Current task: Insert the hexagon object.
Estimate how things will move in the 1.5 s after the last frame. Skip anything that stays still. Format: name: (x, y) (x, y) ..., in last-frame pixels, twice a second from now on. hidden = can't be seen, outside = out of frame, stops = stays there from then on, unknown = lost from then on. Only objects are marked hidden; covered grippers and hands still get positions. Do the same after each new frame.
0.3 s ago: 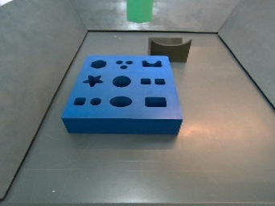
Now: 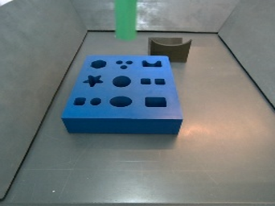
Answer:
green hexagonal peg: (126, 14) (102, 36) (95, 44) (96, 45)

